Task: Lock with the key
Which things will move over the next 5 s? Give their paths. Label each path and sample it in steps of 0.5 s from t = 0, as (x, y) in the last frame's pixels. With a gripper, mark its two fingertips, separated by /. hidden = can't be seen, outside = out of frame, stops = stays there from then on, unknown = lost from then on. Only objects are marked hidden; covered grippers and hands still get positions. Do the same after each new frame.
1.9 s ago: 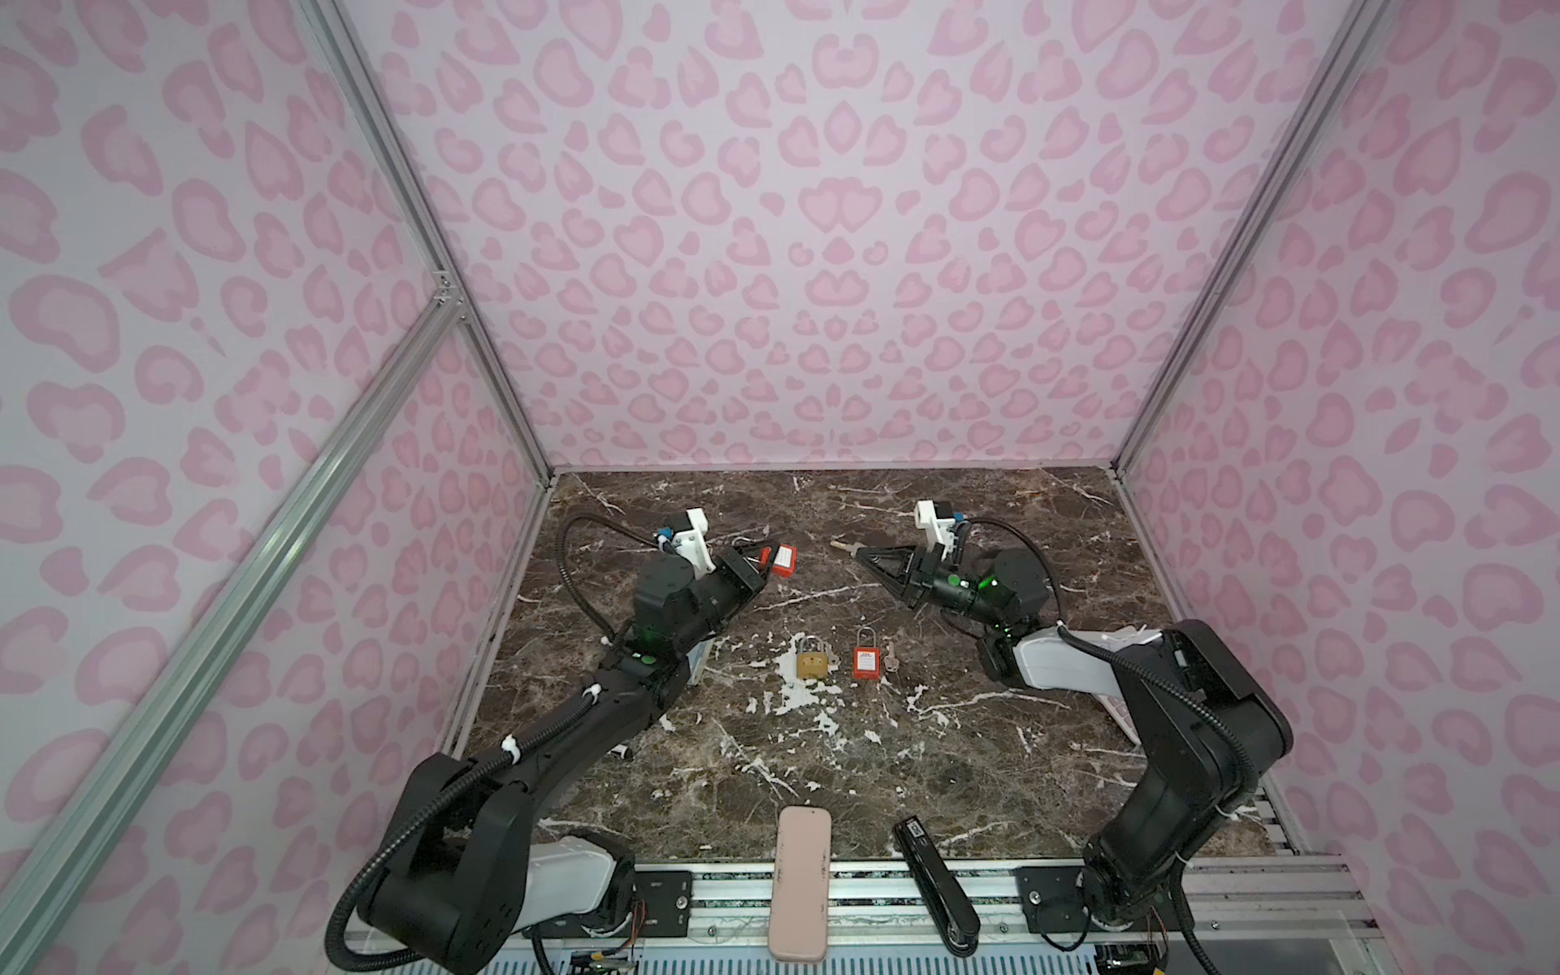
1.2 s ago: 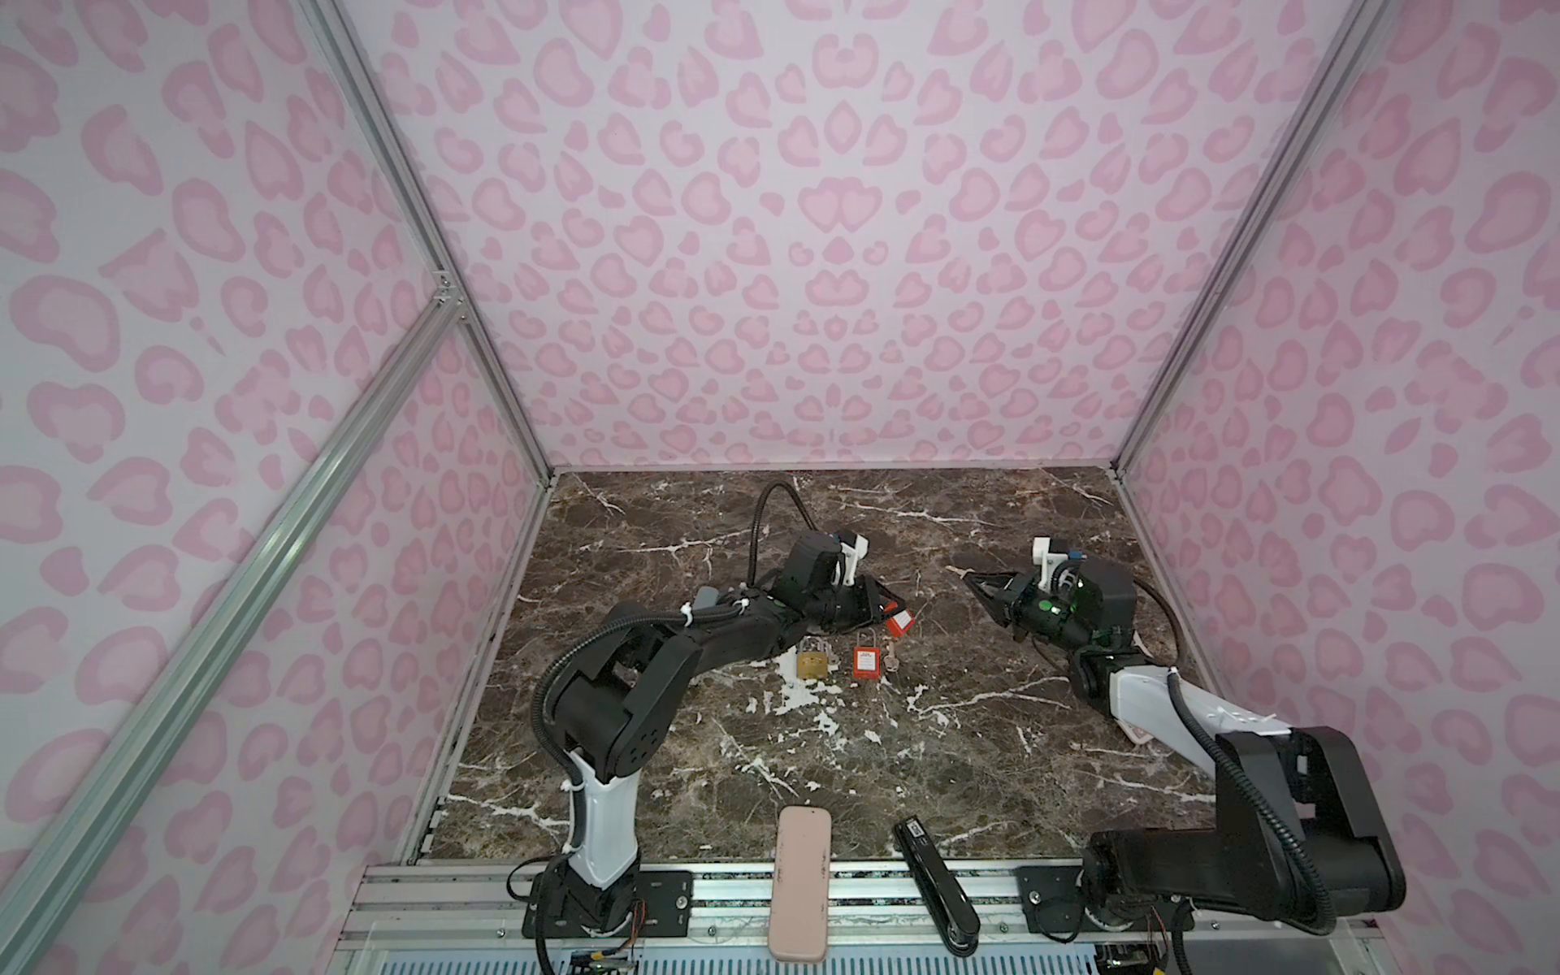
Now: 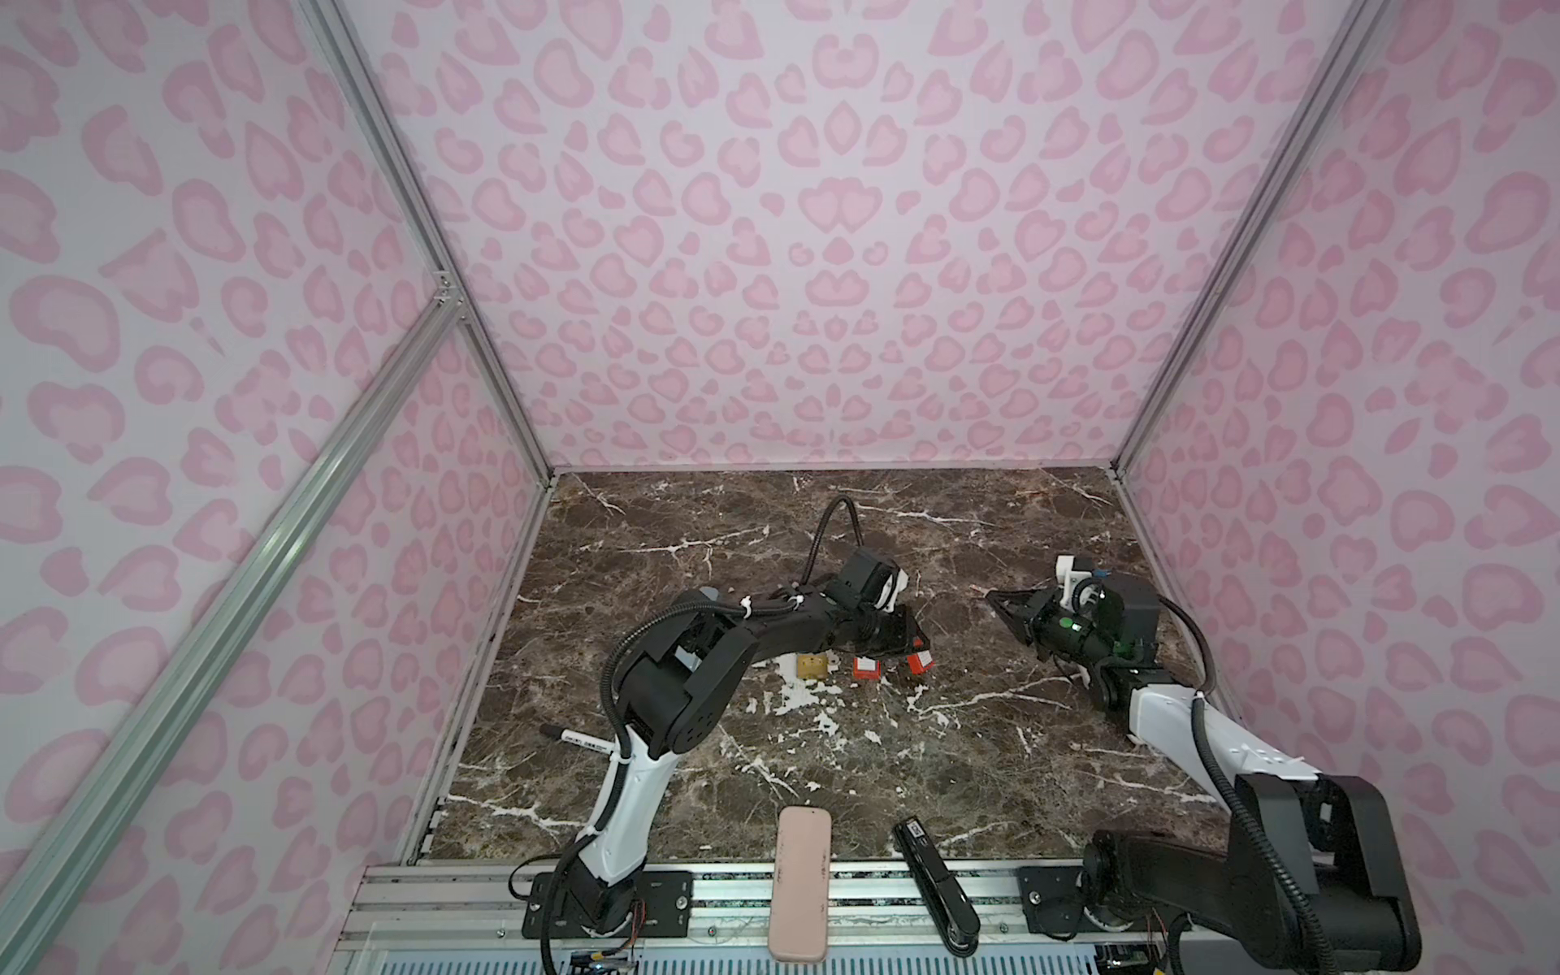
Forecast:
small metal key: (980, 595) (980, 595) (980, 598) (980, 614) (985, 618) (990, 620) (990, 621) (990, 622) (990, 622) (986, 633) (985, 636)
robot's left gripper: (919, 648)/(929, 646) (918, 648)/(933, 645) (907, 640)/(934, 636) (901, 633)/(931, 629) (915, 619)/(944, 615) (923, 630)/(952, 626) (928, 636)/(957, 632) (932, 638)/(961, 634) (934, 640)/(962, 636) (935, 632)/(963, 628) (913, 627)/(949, 622)
robot's right gripper: (989, 595)/(989, 596) (989, 597)/(989, 597) (990, 596)/(990, 597) (987, 616)/(987, 616) (991, 621)/(991, 621) (999, 620)/(999, 621) (999, 623)/(999, 623) (999, 623)/(1000, 624) (999, 624)/(999, 624) (995, 637)/(995, 638) (993, 640)/(993, 640)

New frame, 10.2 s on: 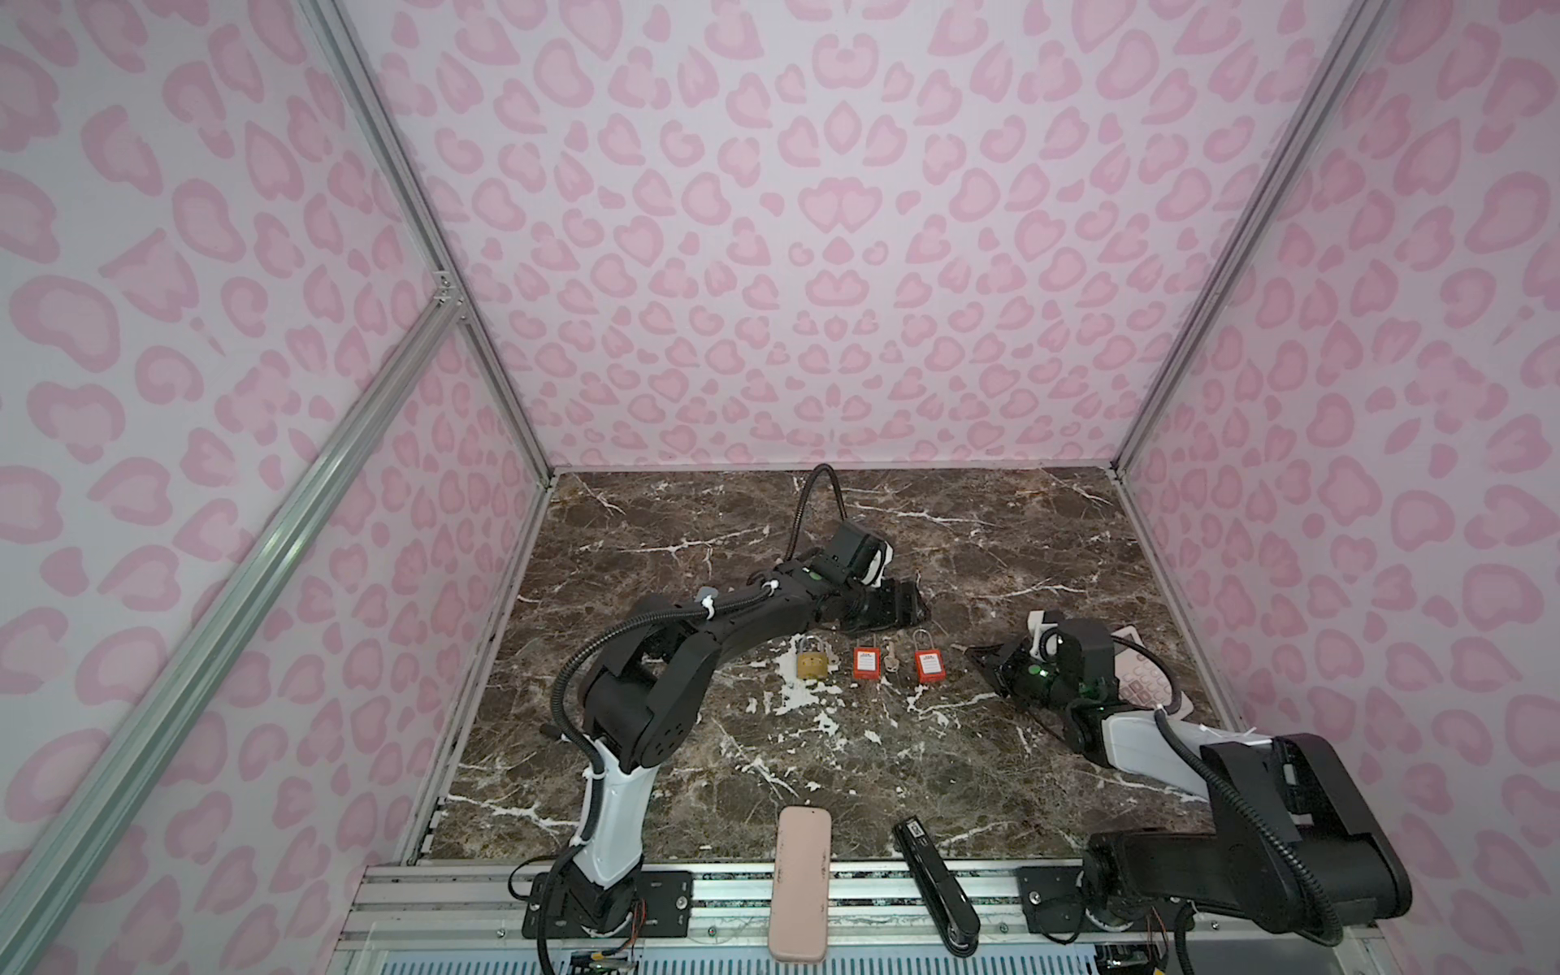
robot's left gripper: (890, 625)/(930, 617) (890, 626)/(929, 618) (888, 628)/(928, 620) (888, 627)/(928, 619) (889, 627)/(929, 619) (889, 627)/(929, 619) (889, 627)/(929, 619) (888, 628)/(928, 619) (888, 628)/(928, 619) (889, 627)/(929, 618) (868, 598)/(918, 590)
robot's right gripper: (967, 653)/(967, 653) (963, 661)/(963, 661) (964, 665)/(966, 669) (959, 664)/(974, 688) (982, 653)/(999, 681) (966, 646)/(981, 671) (963, 650)/(979, 675) (962, 641)/(977, 665) (955, 648)/(970, 672) (952, 648)/(966, 672) (970, 601)/(991, 634)

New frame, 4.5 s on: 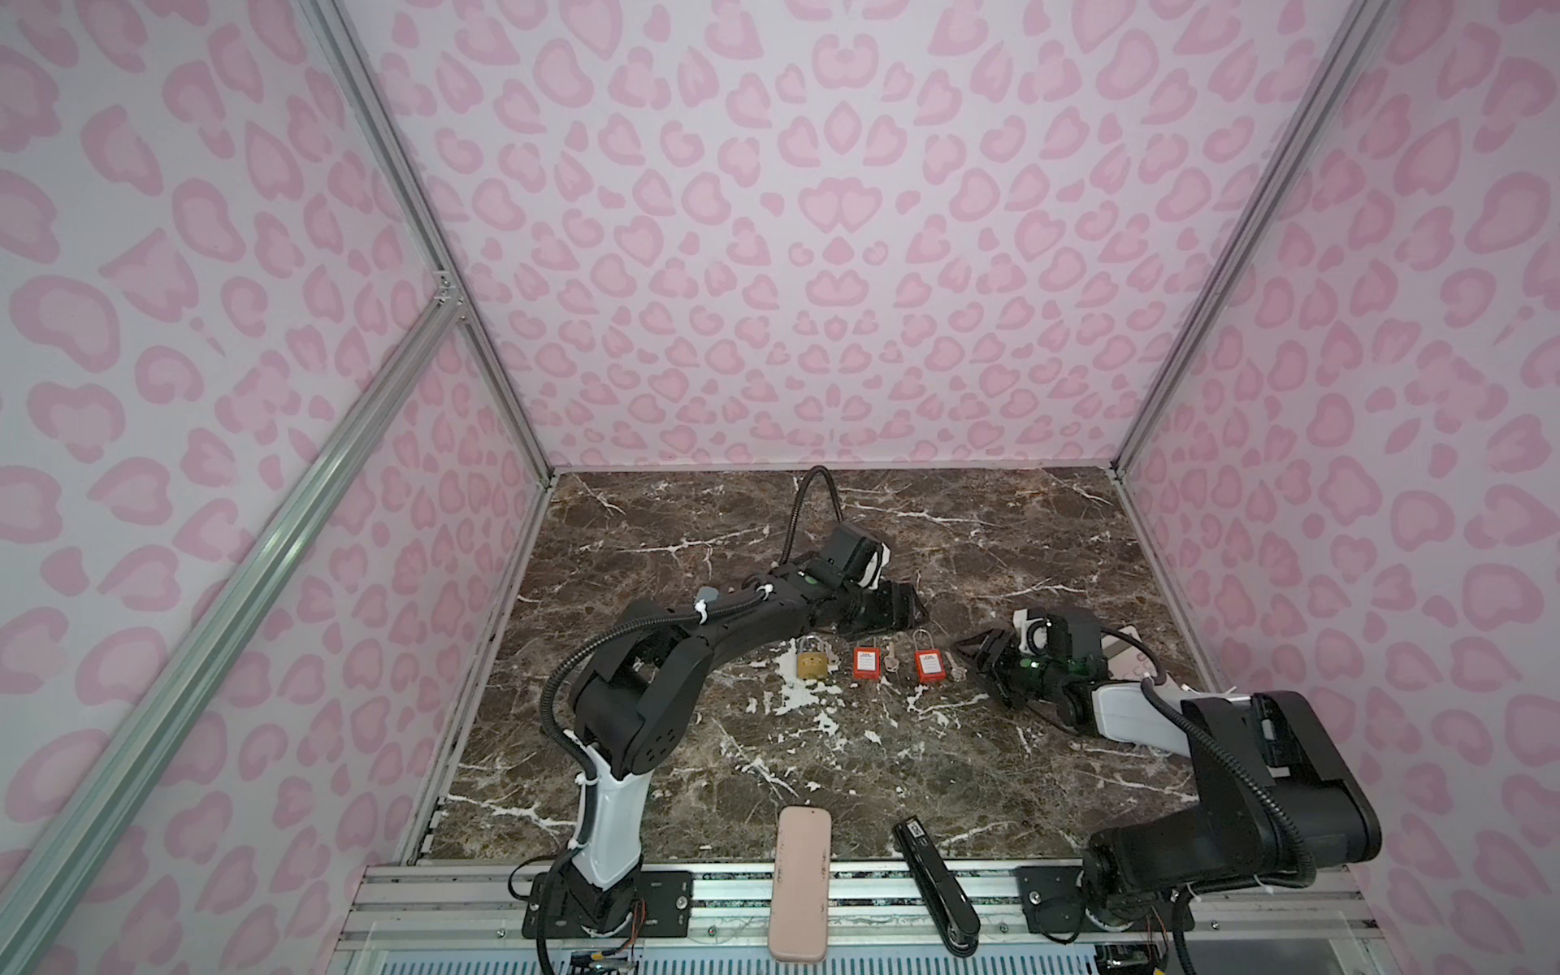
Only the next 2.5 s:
robot's left gripper: (889, 627)/(929, 618) (868, 598)/(918, 590) (731, 546)/(794, 547) (584, 592)/(652, 577) (593, 623)/(656, 614) (587, 600)/(647, 590)
robot's right gripper: (952, 648)/(966, 672) (970, 601)/(991, 634) (1011, 596)/(1053, 621) (1060, 607)/(1126, 624) (1058, 606)/(1121, 623) (1052, 583)/(1115, 600)

